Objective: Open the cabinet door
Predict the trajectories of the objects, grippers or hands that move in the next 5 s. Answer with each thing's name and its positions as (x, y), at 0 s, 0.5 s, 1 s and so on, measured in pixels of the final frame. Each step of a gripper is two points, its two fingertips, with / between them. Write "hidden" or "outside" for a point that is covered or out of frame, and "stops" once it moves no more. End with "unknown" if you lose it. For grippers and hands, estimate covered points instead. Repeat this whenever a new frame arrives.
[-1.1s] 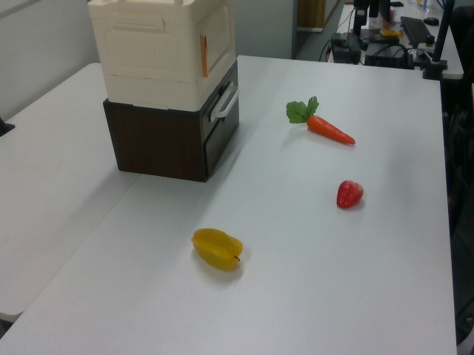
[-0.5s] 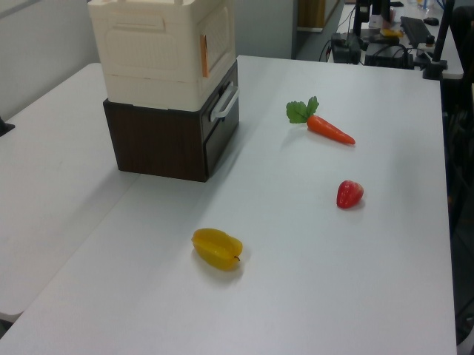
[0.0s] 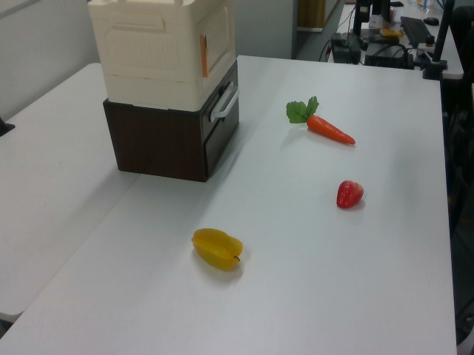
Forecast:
cream cabinet door with orange handle: (217, 41) (217, 41) (217, 41) (217, 41) (217, 41) (217, 41) (215, 41) (212, 41) (212, 41) (221, 40) (243, 39)
gripper: (379, 15)/(367, 23) (374, 19)/(365, 24) (355, 18)/(345, 22) (312, 20)/(302, 26) (266, 41)/(252, 49) (228, 57)/(210, 63) (211, 58)/(195, 64) (203, 60)/(200, 61) (203, 60)/(200, 61) (222, 60)/(219, 61) (262, 60)/(261, 60)

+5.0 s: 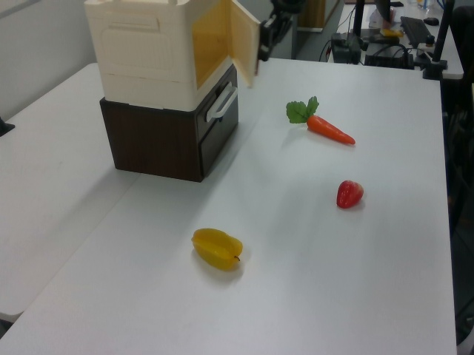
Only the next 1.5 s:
cream cabinet door with orange handle: (244, 39) (267, 35) (276, 28) (278, 23)
gripper: (265, 59)/(264, 60) (320, 44)/(312, 47) (359, 28)/(343, 36) (363, 28)/(348, 38)

